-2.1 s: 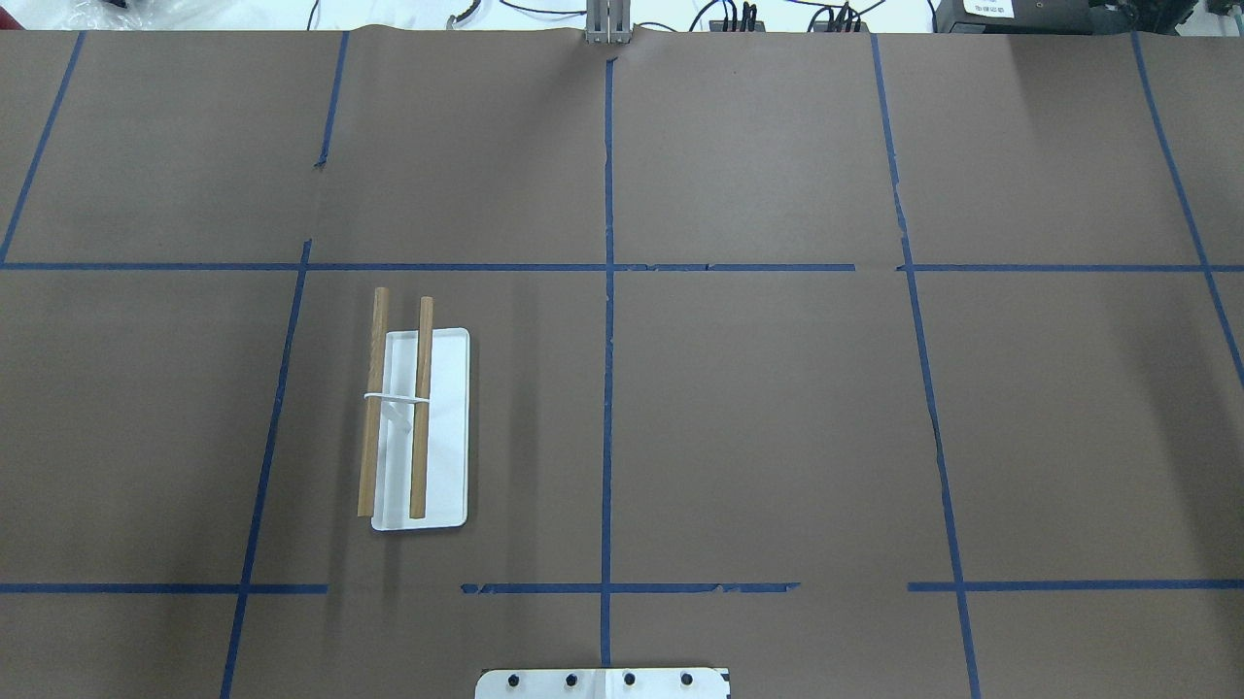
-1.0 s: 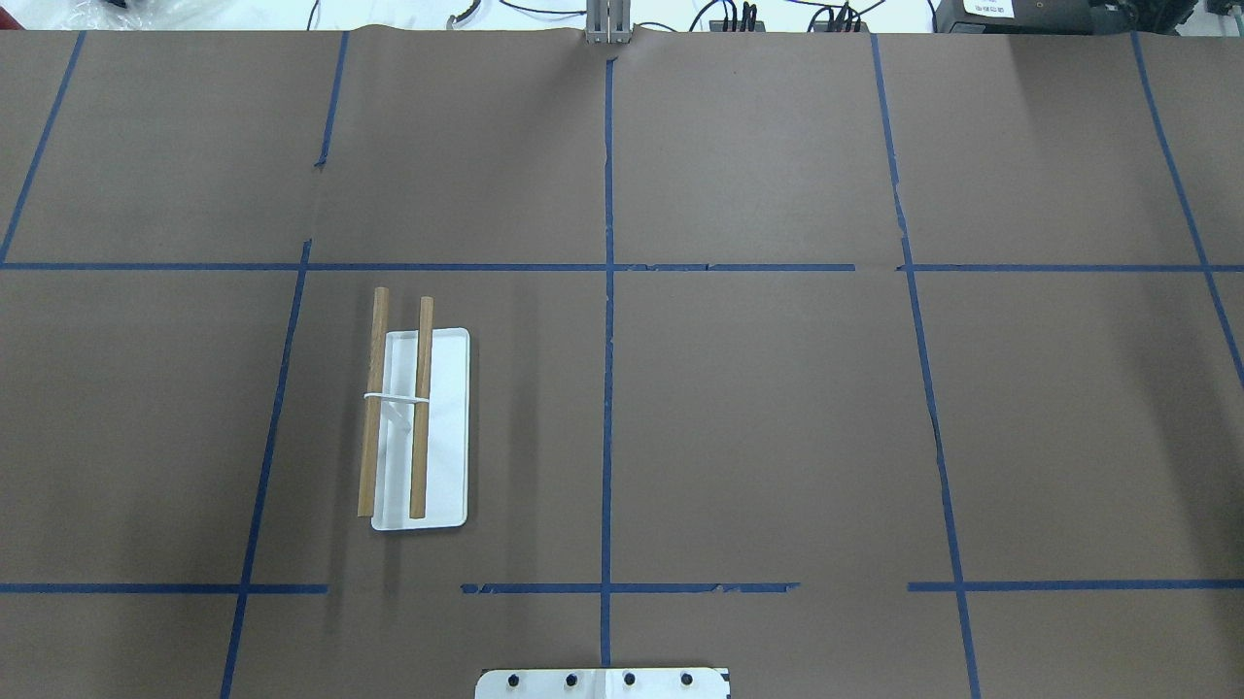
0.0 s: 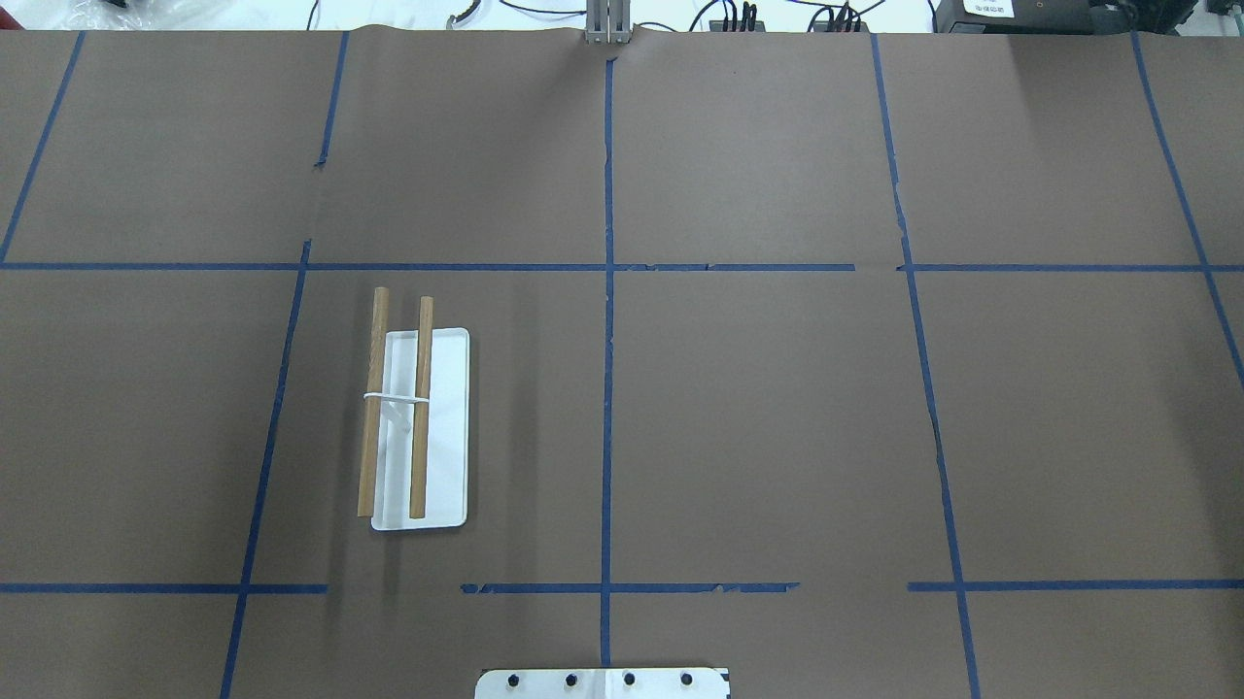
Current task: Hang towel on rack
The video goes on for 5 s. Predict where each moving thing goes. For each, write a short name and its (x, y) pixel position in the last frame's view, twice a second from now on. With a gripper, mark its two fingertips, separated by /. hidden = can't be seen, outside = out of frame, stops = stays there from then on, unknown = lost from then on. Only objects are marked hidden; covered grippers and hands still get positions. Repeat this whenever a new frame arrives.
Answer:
purple towel: hidden hidden hidden hidden hidden hidden hidden hidden (1024, 280) (952, 281) (811, 286)
robot's left gripper: outside outside outside outside outside outside outside outside outside/(45, 191) (227, 189)/(280, 175) (467, 244)/(515, 210)
robot's right gripper: outside outside outside outside outside outside outside outside (1146, 248)/(1148, 246) (976, 227)/(979, 225) (831, 245)/(834, 243)

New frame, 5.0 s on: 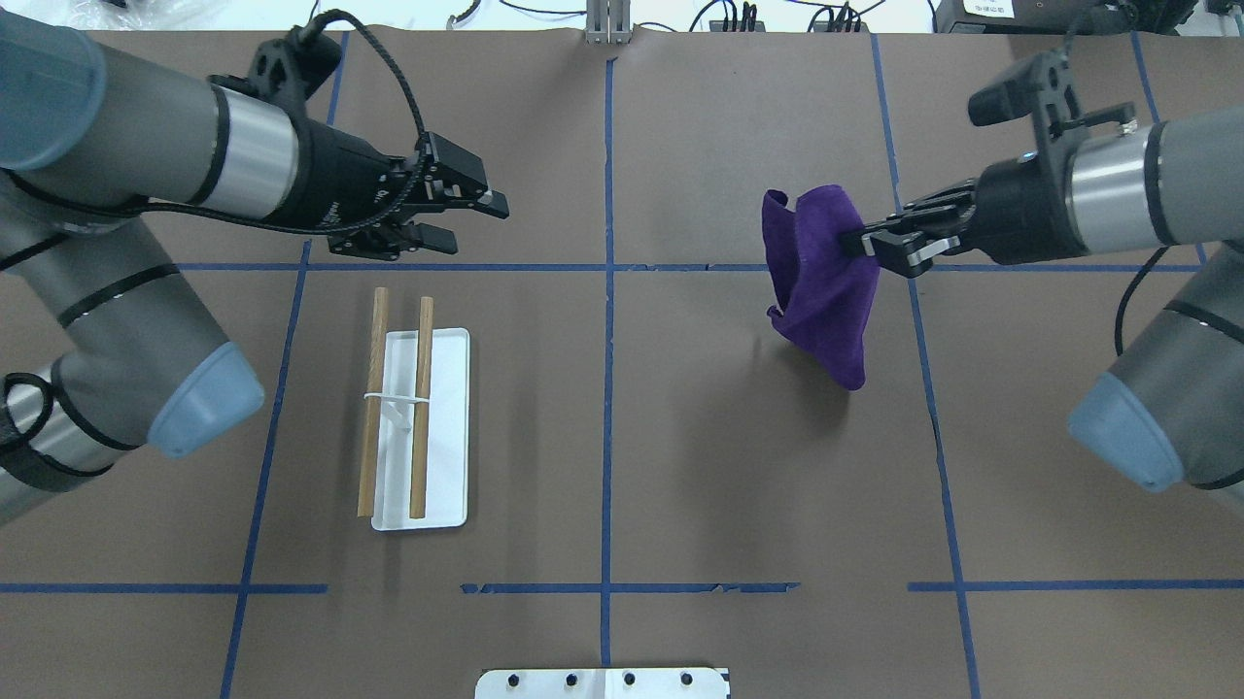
purple towel: (820, 284) (721, 312) (676, 326) (668, 328) (670, 323) (662, 338) (650, 358) (638, 379) (582, 393) (500, 403) (418, 413)
robot's left gripper: (454, 242)/(502, 208) (543, 266)/(582, 234) (579, 299)/(620, 267) (580, 320)/(621, 290) (580, 324)/(620, 295) (595, 323)/(619, 306) (606, 316)/(607, 316) (592, 319)/(593, 318) (523, 325)/(524, 324) (375, 378)/(377, 378) (255, 410)/(256, 410)
robot's right gripper: (844, 242)/(846, 240) (729, 278)/(732, 274) (678, 294)/(681, 290) (671, 294)/(673, 291) (676, 285)/(678, 281) (678, 277)/(681, 274) (679, 278)/(681, 275) (686, 306)/(711, 277) (764, 327)/(822, 280) (922, 304)/(980, 257) (1111, 301)/(1162, 246)

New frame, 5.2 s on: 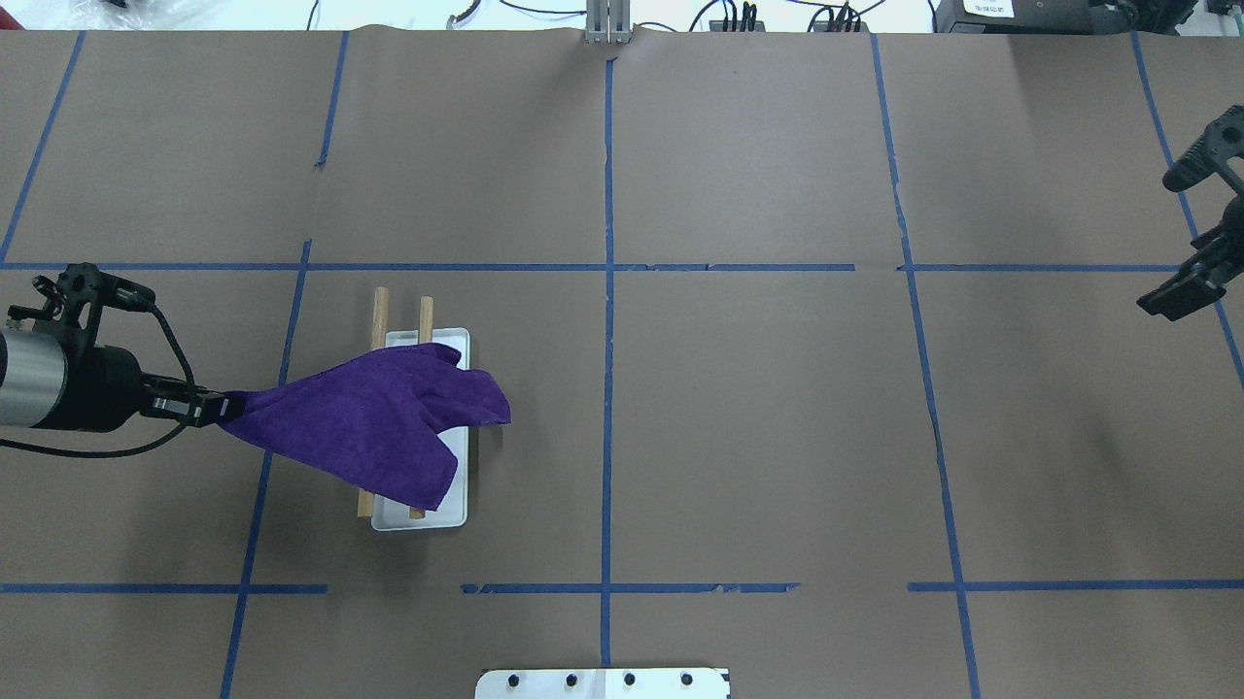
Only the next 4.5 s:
purple towel: (379, 417) (413, 421) stops
robot's left gripper: (242, 409)/(244, 409) (190, 378)/(222, 395) outside/(57, 333) outside outside outside outside outside stops
robot's right gripper: (1145, 304)/(1195, 250) outside outside outside outside outside stops

